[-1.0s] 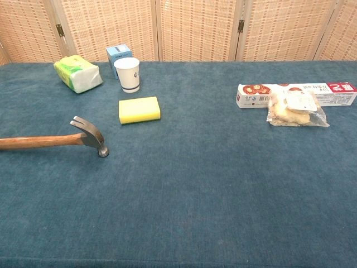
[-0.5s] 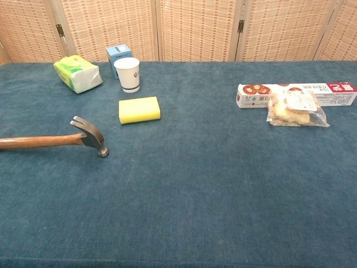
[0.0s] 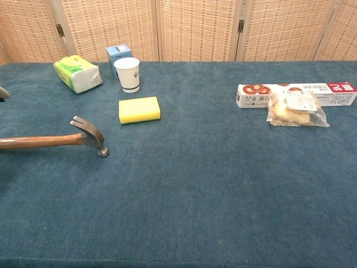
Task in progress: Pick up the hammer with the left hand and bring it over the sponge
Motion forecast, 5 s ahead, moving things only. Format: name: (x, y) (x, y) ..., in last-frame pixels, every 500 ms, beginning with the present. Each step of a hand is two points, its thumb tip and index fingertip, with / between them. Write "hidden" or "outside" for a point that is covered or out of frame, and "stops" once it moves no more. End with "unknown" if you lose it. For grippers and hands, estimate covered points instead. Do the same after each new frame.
wooden-handled claw hammer: (53, 141) (53, 141) (53, 141) (53, 141) (53, 141) (53, 141) (53, 142) (53, 132) (56, 106) (71, 88) (85, 85)
left robot hand: (0, 133)/(9, 97) (38, 145)/(64, 109) (53, 155)/(72, 130) (54, 153)/(69, 135) (56, 148)/(69, 137) (57, 147)/(68, 138) (56, 146)/(66, 138) (57, 137)/(66, 129) (60, 111)/(70, 104) (82, 94)/(91, 87) (100, 90)/(106, 82)

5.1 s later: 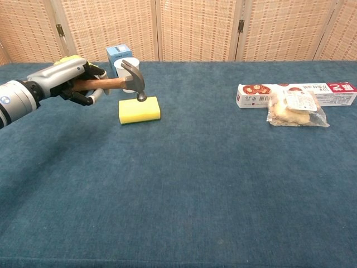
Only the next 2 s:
wooden-handled claw hammer: (87, 85) (81, 94) (80, 85) (80, 91) (67, 101)
left robot hand: (102, 89)/(108, 82) (97, 99)/(101, 93) (93, 89)/(98, 82) (94, 95)/(98, 89) (77, 106)/(84, 99)

